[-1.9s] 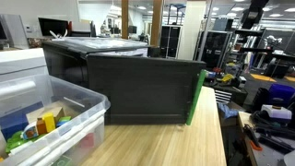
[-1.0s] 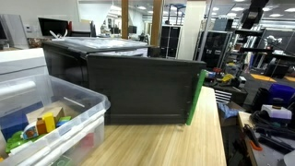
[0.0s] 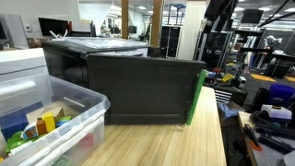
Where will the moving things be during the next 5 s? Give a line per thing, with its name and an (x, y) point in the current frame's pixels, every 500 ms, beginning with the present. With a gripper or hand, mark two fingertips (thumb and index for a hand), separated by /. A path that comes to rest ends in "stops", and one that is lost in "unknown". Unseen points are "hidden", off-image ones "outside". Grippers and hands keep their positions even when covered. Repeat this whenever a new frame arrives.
black microwave door with green handle: (145, 90) (145, 90) (145, 90) (145, 90) (147, 93) (150, 96) (151, 98) (151, 98) (151, 98) (152, 98) (154, 103)
black two-finger gripper: (206, 32)/(218, 30) (202, 43)/(213, 42) (198, 53)/(207, 53) (194, 63)/(202, 63) (198, 62)/(204, 65) (202, 62)/(206, 67) (207, 63)/(210, 68) (205, 64)/(208, 69) (203, 64)/(206, 69) (203, 64)/(207, 70) (205, 67)/(210, 74)

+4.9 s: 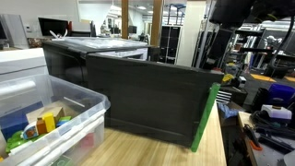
black microwave door with green handle: (153, 101) (156, 107) (158, 112) (159, 114) stops
black two-finger gripper: (204, 66)/(208, 72) (207, 70)/(214, 78) (209, 76)/(222, 83) (214, 76)/(226, 84) (221, 72)/(227, 80) (220, 74)/(228, 83) (219, 77)/(231, 85) (215, 79)/(234, 88) (198, 76)/(219, 87) (181, 73)/(203, 85) (171, 71)/(193, 83)

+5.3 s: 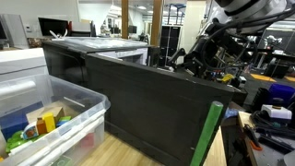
black two-finger gripper: (169, 70)/(191, 83) (177, 63)/(199, 78) (178, 68)/(199, 80) (169, 69)/(189, 80) (165, 69)/(183, 80) (162, 67)/(180, 79) (163, 56)/(174, 73) (172, 45)/(176, 66) (172, 45)/(176, 66) (172, 45)/(176, 66) (171, 50)/(174, 71)

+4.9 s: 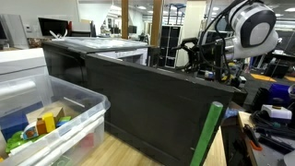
black two-finger gripper: (171, 49)/(174, 70) (167, 58)/(169, 79) (163, 64)/(165, 84) (156, 67)/(158, 86) (149, 69)/(152, 88) (143, 71)/(146, 90) (138, 71)/(141, 90) (135, 72)/(137, 90) (132, 74)/(135, 91) (127, 77)/(130, 94) (124, 76)/(127, 93)
operator's hand: outside outside (290, 92)/(287, 95) (286, 92)/(282, 95) (281, 92)/(277, 95) (278, 92)/(273, 94) (275, 93)/(270, 94) (273, 93)/(267, 94) (269, 95)/(263, 96) (269, 92)/(263, 95) (267, 90)/(262, 94)

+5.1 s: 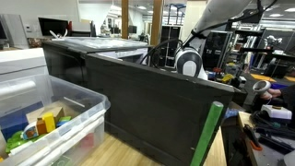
black two-finger gripper: (124, 76)/(126, 93) (121, 76)/(124, 93) (119, 78)/(122, 95) (118, 78)/(121, 94) (118, 78)/(120, 92) (117, 80)/(119, 90) (117, 82)/(119, 88) (117, 83)/(118, 86) (118, 83)/(119, 86) (122, 83)/(122, 85) (128, 80)/(129, 83)
operator's hand: (267, 90)/(261, 94) (263, 92)/(258, 96) (259, 93)/(254, 97) (259, 89)/(255, 93) (265, 83)/(260, 87) (266, 85)/(261, 89) (266, 87)/(262, 91) (268, 89)/(264, 93) (272, 89)/(268, 93) (279, 89)/(274, 93) (288, 89)/(283, 91)

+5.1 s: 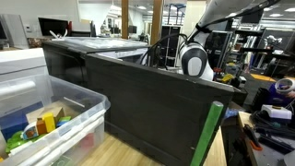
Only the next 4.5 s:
green snack bag: hidden hidden hidden hidden (147, 75) (146, 59) (146, 37) (144, 15) (134, 2) (127, 2)
black two-finger gripper: (129, 80)/(130, 83) (139, 77)/(140, 80) (144, 73)/(145, 76) (147, 67)/(148, 70) (149, 58)/(150, 60) (152, 45)/(153, 47) outside outside outside outside

